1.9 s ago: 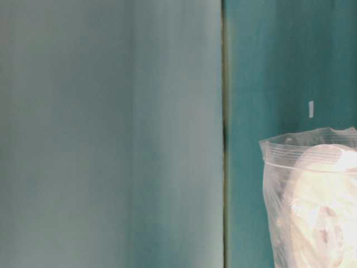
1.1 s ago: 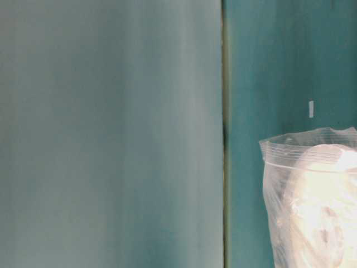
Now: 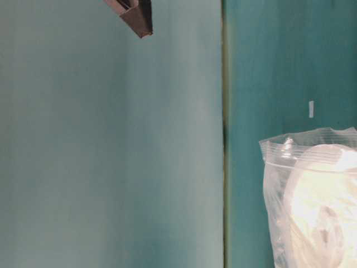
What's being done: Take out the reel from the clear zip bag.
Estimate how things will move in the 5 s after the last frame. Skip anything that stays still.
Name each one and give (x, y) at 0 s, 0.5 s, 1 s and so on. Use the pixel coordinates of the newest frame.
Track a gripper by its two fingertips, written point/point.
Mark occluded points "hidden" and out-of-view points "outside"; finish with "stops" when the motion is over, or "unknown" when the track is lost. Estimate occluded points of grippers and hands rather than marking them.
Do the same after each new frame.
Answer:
white component reel: (326, 229) (326, 229) (327, 223) (327, 223) (327, 223) (327, 223) (327, 223) (327, 223) (327, 225) (329, 230) (331, 234)
black robot gripper: (146, 37)/(148, 34) (146, 37)/(148, 34) (166, 29)/(168, 26) (213, 35)/(217, 27) (255, 98)/(268, 76) (287, 145)/(296, 119) (305, 159)/(311, 133) (316, 159)/(319, 133) (319, 169)/(325, 143) (317, 177)/(327, 153) (317, 184)/(328, 161)

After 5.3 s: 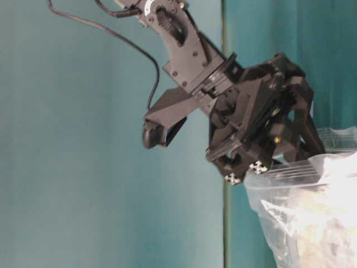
white component reel: (332, 236) (332, 232) (330, 208) (328, 185) (327, 156) (326, 124) (325, 96) (327, 73) (327, 44) (327, 19) (326, 9)
clear zip bag: (313, 209) (315, 206) (317, 203) (319, 202) stops
black robot gripper: (318, 189)/(329, 166) (326, 177)/(330, 168) (325, 144)/(328, 136) (324, 115)/(327, 108) (324, 86)/(328, 78) (324, 53)/(328, 46) (324, 25)/(327, 17) (325, 13)/(328, 6) outside outside outside

